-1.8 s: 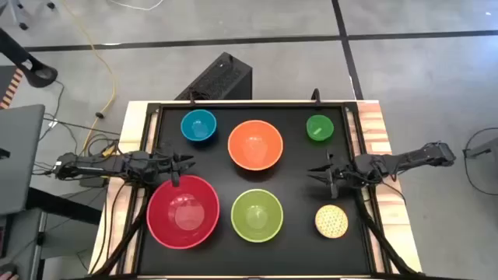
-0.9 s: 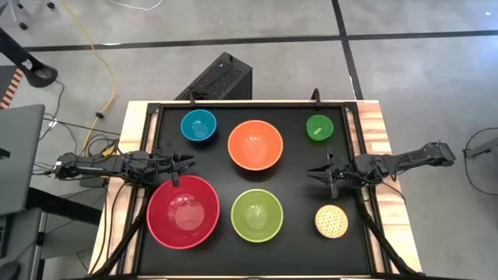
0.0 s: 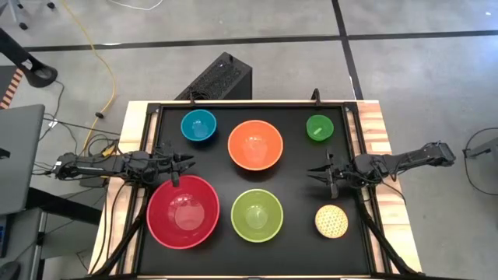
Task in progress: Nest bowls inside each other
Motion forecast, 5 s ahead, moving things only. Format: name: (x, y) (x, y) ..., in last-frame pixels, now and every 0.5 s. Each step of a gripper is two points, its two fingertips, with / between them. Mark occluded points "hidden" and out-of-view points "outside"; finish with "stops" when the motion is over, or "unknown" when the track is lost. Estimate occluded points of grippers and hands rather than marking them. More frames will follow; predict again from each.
orange bowl: (255, 145) (255, 145) (255, 145) (255, 145) (255, 145) (255, 145) (255, 145) (255, 145) (252, 148) (231, 165) (199, 189)
left gripper: (194, 157)/(195, 163) (194, 156)/(195, 162) (191, 152)/(193, 155) (191, 149)/(193, 153) (191, 148)/(192, 152) (191, 153)/(192, 158) (191, 155)/(192, 161) (188, 149)/(190, 154) (174, 134)/(177, 138) (170, 130)/(172, 133) (170, 131)/(172, 135)
right gripper: (307, 170)/(307, 176) (307, 170)/(307, 176) (307, 170)/(307, 176) (313, 153)/(313, 157) (313, 138)/(312, 142) (286, 136)/(282, 144) (275, 129)/(269, 139) (276, 127)/(268, 136) (271, 131)/(267, 136) (255, 148)/(252, 151) (228, 172)/(226, 175)

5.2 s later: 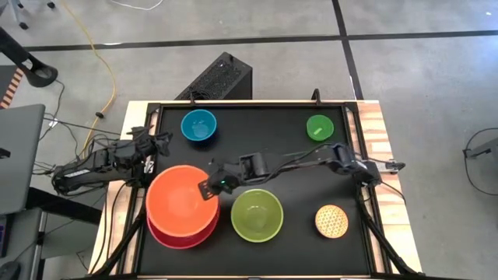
orange bowl: (182, 201) (177, 206) (178, 209) (181, 212) (182, 210) stops
left gripper: (171, 133)/(173, 136) (172, 137)/(174, 139) (173, 138)/(175, 140) (173, 137)/(174, 139) (173, 136)/(174, 139) (173, 137)/(174, 139) (172, 136)/(174, 139) (174, 139)/(175, 142) (176, 145)/(177, 148) stops
right gripper: (213, 184)/(211, 187) (207, 189)/(204, 193) (206, 192)/(204, 195) (206, 193)/(204, 196) (207, 192)/(204, 196) (218, 183)/(211, 191) (261, 194)/(253, 202) (278, 194)/(269, 203) (277, 196)/(270, 204) (276, 198)/(272, 203) (275, 200)/(273, 203)

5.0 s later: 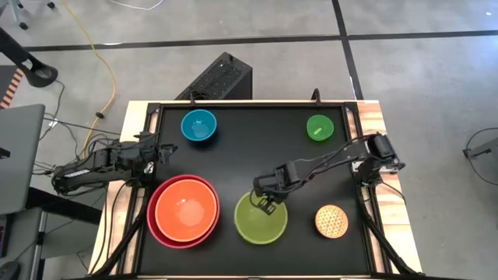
light green bowl: (261, 217) (234, 201) (186, 208) (178, 213) (182, 208) (184, 210) stops
right gripper: (275, 200)/(273, 203) (261, 185)/(258, 188) (212, 192)/(210, 195) (202, 197)/(200, 200) (205, 194)/(203, 197) (207, 194)/(203, 199) (210, 172)/(206, 179) (213, 144)/(209, 153) (216, 117)/(212, 127) stops

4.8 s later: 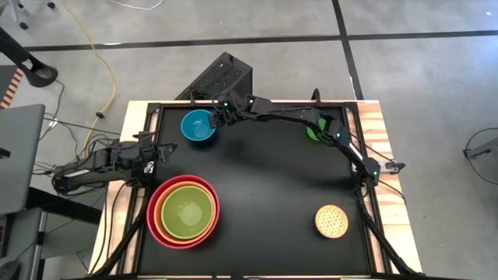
blue bowl: (198, 125) (199, 126) (199, 126) (199, 128) (204, 130) (199, 159) (180, 210) (184, 207) (186, 208) (187, 209) (188, 212)
right gripper: (218, 117)/(211, 125) (216, 120)/(211, 126) (214, 122)/(210, 126) (212, 122)/(210, 125) (217, 122)/(214, 125) (218, 154)/(216, 157) (202, 205)/(200, 207) (204, 202)/(202, 205) stops

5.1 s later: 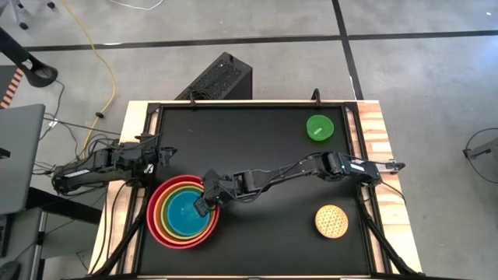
small yellow patterned bowl: (331, 222) (331, 222) (331, 222) (331, 222) (331, 222) (331, 222) (331, 222) (331, 222) (330, 221) (326, 219) (321, 217)
right gripper: (209, 202)/(203, 208) (208, 199)/(201, 206) (209, 191)/(202, 198) (211, 195)/(205, 204) (215, 192)/(208, 201) (239, 191)/(233, 200) (296, 201)/(289, 209) (341, 215)/(331, 219) (347, 215)/(336, 219) (341, 214)/(334, 217) (336, 213)/(332, 215)

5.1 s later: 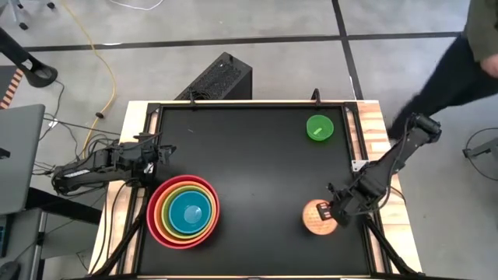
small yellow patterned bowl: (320, 217) (266, 212) (212, 207) (190, 206) (190, 208) (190, 210) stops
right gripper: (335, 213)/(331, 215) (281, 207)/(279, 209) (228, 200)/(226, 203) (207, 198)/(204, 202) (206, 200)/(204, 203) (206, 202)/(203, 205) (206, 202)/(202, 206) (208, 200)/(202, 206) (211, 197)/(205, 203) (214, 194)/(207, 201) (257, 173)/(249, 181)

